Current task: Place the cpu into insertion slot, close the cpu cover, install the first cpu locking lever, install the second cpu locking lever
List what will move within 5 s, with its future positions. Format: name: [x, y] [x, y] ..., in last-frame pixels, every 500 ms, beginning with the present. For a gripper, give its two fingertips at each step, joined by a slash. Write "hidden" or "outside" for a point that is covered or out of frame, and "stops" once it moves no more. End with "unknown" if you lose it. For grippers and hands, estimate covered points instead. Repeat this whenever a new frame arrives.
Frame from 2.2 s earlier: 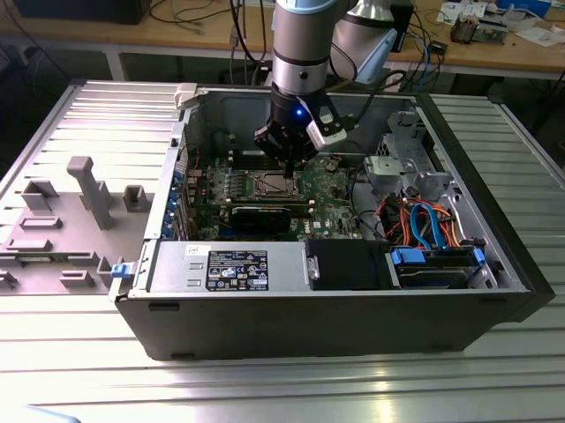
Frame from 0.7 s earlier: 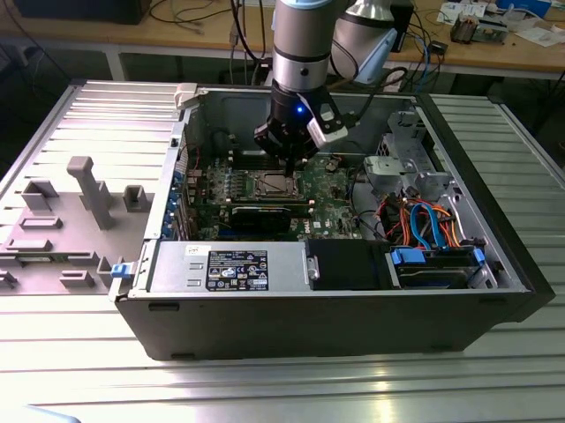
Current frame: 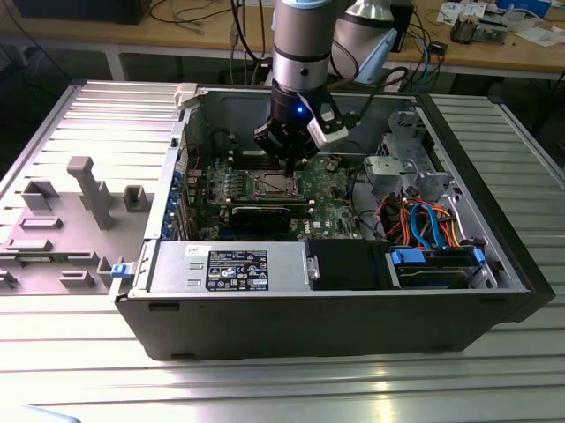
metal CPU locking lever: [294, 186] [294, 186] [294, 186] [294, 186] [294, 186] [293, 186] [291, 186] [287, 187] [283, 189] stops
gripper: [289, 173]/[289, 173] [290, 177]/[289, 177] [290, 178]/[289, 178] [290, 177]/[289, 177] [290, 177]/[289, 177] [290, 178]/[289, 178] [287, 181]/[287, 181] [279, 183]/[279, 183] [276, 186]/[275, 186] [268, 189]/[267, 189] [267, 190]/[267, 190]

